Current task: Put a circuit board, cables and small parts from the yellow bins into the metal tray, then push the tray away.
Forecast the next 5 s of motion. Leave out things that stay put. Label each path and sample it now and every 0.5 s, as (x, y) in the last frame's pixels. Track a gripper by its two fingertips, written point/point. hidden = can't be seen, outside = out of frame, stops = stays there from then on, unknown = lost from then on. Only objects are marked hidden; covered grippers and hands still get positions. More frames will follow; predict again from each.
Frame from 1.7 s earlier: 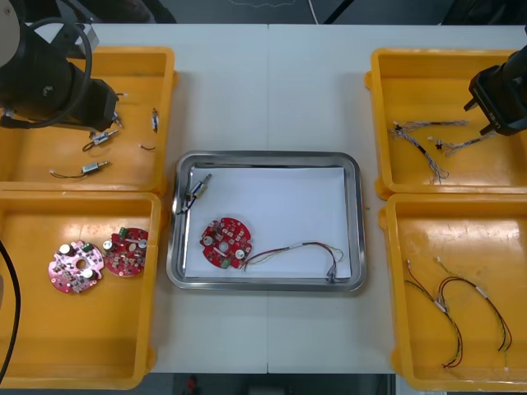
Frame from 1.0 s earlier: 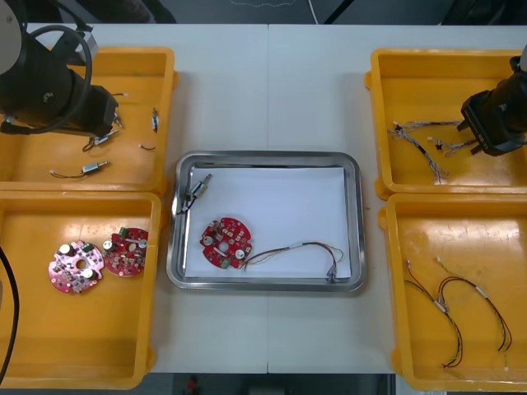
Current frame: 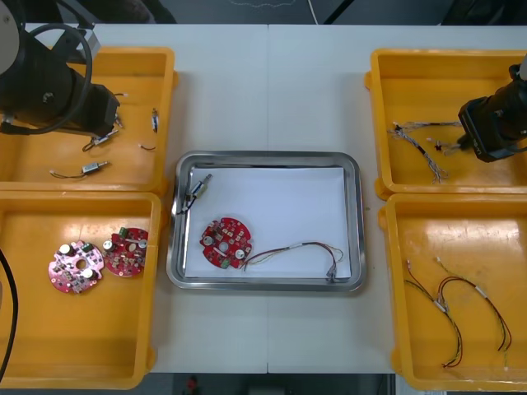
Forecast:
grey wire harness: (463, 144) (466, 122) (469, 100) (472, 78) (404, 118) (341, 155) (309, 177) (298, 189) (295, 193) stops
robot's left gripper: (107, 129)/(98, 128) (107, 128)/(97, 127) (105, 127)/(96, 126) (105, 127)/(96, 126) (105, 126)/(95, 125) (103, 125)/(94, 124) (103, 125)/(94, 124) (103, 125)/(93, 124) (103, 125)/(93, 124) (103, 125)/(94, 124) (122, 130)/(112, 129)
robot's right gripper: (459, 147)/(460, 148) (479, 131)/(479, 131) (507, 100)/(507, 100) (467, 77)/(468, 78) (396, 113)/(396, 113) (354, 163)/(354, 163) (310, 176)/(310, 175) (300, 183)/(300, 182) (302, 201)/(301, 175) (323, 201)/(322, 174) (335, 165)/(351, 138)

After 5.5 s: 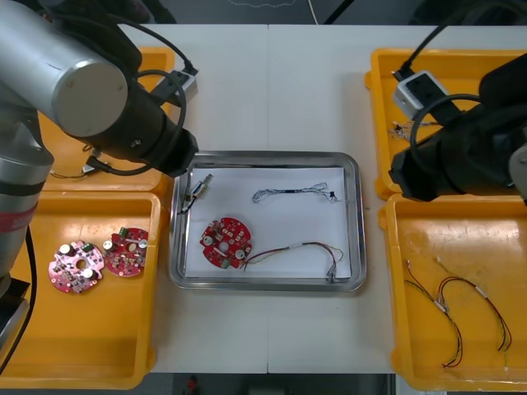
robot's left gripper: (182, 163)/(174, 159) (219, 189)/(211, 185) (234, 196)/(227, 192) (239, 198)/(219, 187) (224, 188)/(202, 176) (189, 156)/(163, 147) (117, 154)/(89, 146) (61, 176)/(31, 172) (17, 197)/outside (8, 219)/outside (6, 229)/outside
robot's right gripper: (394, 176)/(422, 160) (481, 197)/(515, 194) (495, 227)/outside (501, 236)/outside (503, 236)/outside (499, 236)/outside (441, 230)/(470, 218) (354, 250)/(373, 225) (275, 267)/(278, 236) (275, 294)/(273, 264) (274, 294)/(272, 265)

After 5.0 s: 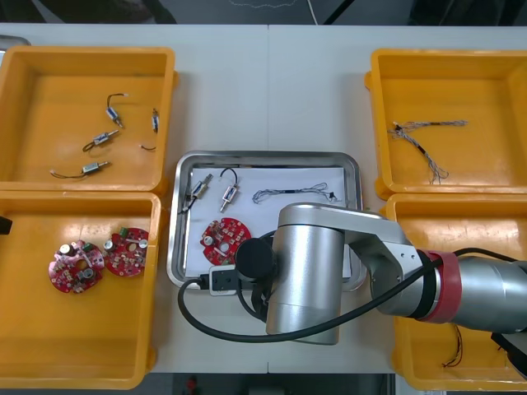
grey wire harness: (295, 193) (295, 192) (293, 185) (294, 174) (296, 155) (301, 130) (303, 110) (305, 94) (303, 81) (300, 71) (300, 65)
small silver solenoid with hooked wire: (229, 191) (229, 189) (228, 184) (229, 172) (232, 153) (238, 127) (242, 105) (245, 88) (245, 76) (242, 67) (242, 62)
metal tray: (267, 221) (267, 219) (265, 212) (266, 200) (268, 178) (273, 150) (275, 128) (277, 109) (275, 95) (273, 86) (274, 81)
round red circuit board: (226, 243) (226, 241) (226, 236) (227, 223) (230, 201) (236, 172) (239, 149) (240, 129) (239, 115) (239, 107) (240, 102)
red, black and yellow cable: hidden hidden hidden hidden hidden (305, 170) (305, 159) (305, 140) (303, 126) (302, 115) (303, 110)
small silver solenoid with looped wire: (197, 192) (197, 190) (196, 185) (198, 174) (202, 155) (208, 129) (213, 107) (216, 89) (216, 77) (213, 69) (214, 64)
robot's right gripper: (274, 294)/(272, 265) (275, 290)/(274, 261) (275, 280)/(275, 272) (277, 266)/(277, 259) (280, 236)/(280, 229) (284, 207)/(285, 200) (282, 181)/(283, 175) (286, 160)/(287, 154) (281, 148)/(282, 142) (282, 137)/(282, 131) (281, 137)/(282, 124)

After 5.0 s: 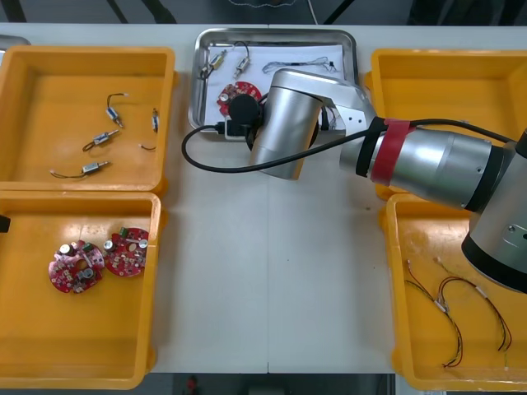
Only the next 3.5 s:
robot's right gripper: (281, 137)/(282, 124) (282, 149)/(283, 124) (283, 171)/(290, 143) (318, 177)/(341, 157) (389, 175)/(420, 167) (493, 198)/(525, 204) (516, 208)/outside (520, 212)/outside

